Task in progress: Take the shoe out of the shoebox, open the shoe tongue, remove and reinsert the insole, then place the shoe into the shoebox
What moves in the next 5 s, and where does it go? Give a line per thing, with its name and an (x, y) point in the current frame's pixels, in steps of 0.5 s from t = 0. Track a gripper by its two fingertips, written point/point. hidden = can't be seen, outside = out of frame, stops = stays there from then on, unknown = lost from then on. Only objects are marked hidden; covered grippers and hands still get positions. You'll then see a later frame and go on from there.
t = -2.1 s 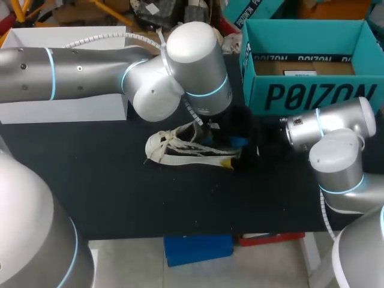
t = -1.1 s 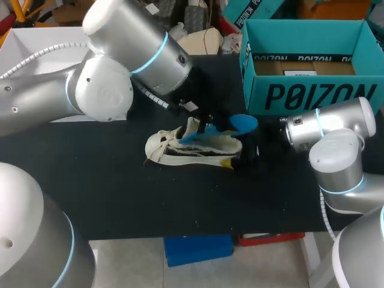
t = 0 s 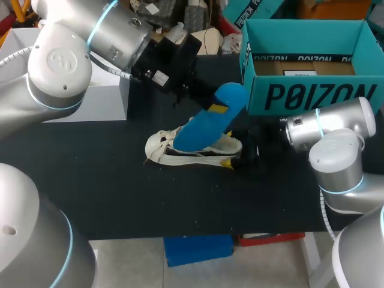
blue and white insole: (210, 119) (215, 111) (220, 108) (225, 107) (227, 98) (229, 90) (231, 83) stops
robot's left gripper: (227, 109)/(227, 110) (228, 85)/(228, 86) (224, 88)/(223, 88) (221, 71)/(221, 71) (226, 52)/(225, 53) (229, 43)/(228, 44) stops
robot's right gripper: (220, 163)/(221, 144) (220, 163)/(221, 144) (220, 163)/(221, 144) (220, 163)/(221, 144) (220, 163)/(221, 144) (220, 164)/(221, 144) (226, 169)/(226, 147) (228, 161)/(229, 140) (222, 162)/(223, 139) (217, 163)/(218, 140) (217, 164)/(217, 141)

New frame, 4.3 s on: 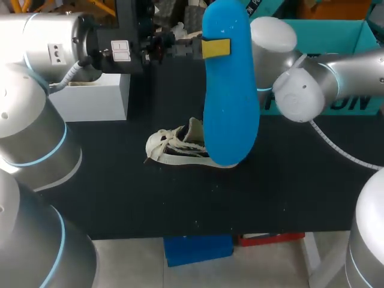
robot's right gripper: (218, 162)/(219, 139) (217, 164)/(218, 141) (215, 164)/(215, 141) (217, 164)/(218, 141) (220, 164)/(221, 139) (221, 166)/(224, 141) (224, 165)/(226, 140) (225, 165)/(228, 141) (228, 166)/(230, 143) (232, 155)/(233, 133) (219, 144)/(220, 124)

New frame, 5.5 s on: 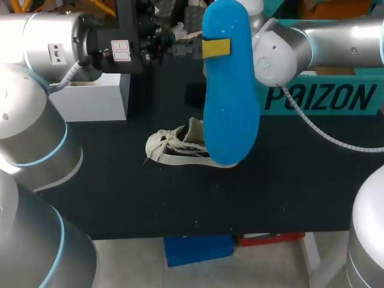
white canvas shoe: (194, 147) (194, 147) (194, 147) (194, 147) (194, 146) (196, 135) (197, 124) (202, 127) (203, 134) (201, 138) (201, 140)
robot's right gripper: (209, 145)/(210, 125) (204, 147)/(205, 133) (204, 139)/(204, 139) (204, 139)/(204, 139) (204, 139)/(205, 139) (209, 132)/(209, 132) (209, 117)/(209, 117) (213, 125)/(214, 125) (214, 134)/(214, 134) (212, 141)/(213, 141) (197, 136)/(213, 136)

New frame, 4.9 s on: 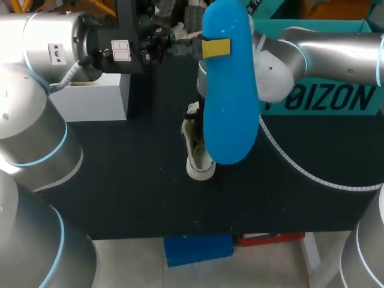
blue and white insole: (231, 83) (231, 83) (231, 83) (231, 83) (231, 83) (231, 83) (235, 85) (242, 107) (242, 120) (237, 146) (231, 156)
robot's left gripper: (230, 44)/(229, 44) (230, 44)/(229, 44) (229, 44)/(229, 44) (230, 44)/(229, 44) (230, 44)/(229, 44) (230, 44)/(229, 44) (229, 42)/(229, 43) (242, 90)/(242, 92) (243, 102)/(243, 104) (241, 137)/(241, 140) (231, 160)/(231, 163)
robot's right gripper: (201, 140)/(213, 140) (193, 121)/(221, 123) (205, 110)/(227, 118) (214, 100)/(228, 115) (222, 92)/(229, 112) (220, 92)/(223, 114) stops

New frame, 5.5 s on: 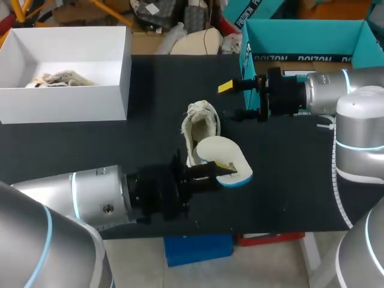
blue and white insole: (224, 161) (213, 164) (208, 152) (205, 134) (206, 128) (208, 122) stops
robot's left gripper: (234, 169)/(234, 171) (221, 181)/(221, 183) (213, 177)/(212, 178) (209, 157)/(208, 158) (212, 143)/(212, 144) (212, 143)/(212, 144) (212, 143)/(212, 144) (212, 143)/(212, 144) (210, 132)/(205, 141) (204, 132)/(186, 146) (206, 131)/(185, 148)
robot's right gripper: (218, 91)/(221, 113) (218, 92)/(221, 113) (218, 91)/(221, 113) (218, 91)/(221, 113) (218, 91)/(221, 113) (218, 96)/(219, 118) (209, 110)/(210, 121) (208, 118)/(208, 120) stops

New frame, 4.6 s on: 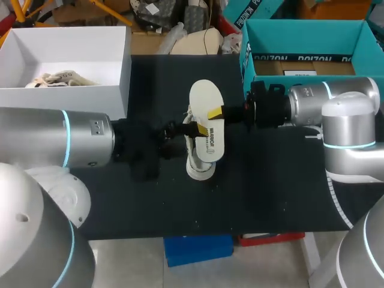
robot's left gripper: (206, 134)/(188, 150) (208, 133)/(186, 151) (219, 130)/(192, 144) (221, 132)/(189, 140) (224, 127)/(189, 136) (225, 132)/(188, 139) (225, 125)/(189, 133) (228, 95)/(193, 103) (217, 76)/(184, 84) (218, 68)/(186, 75) (218, 92)/(183, 96)

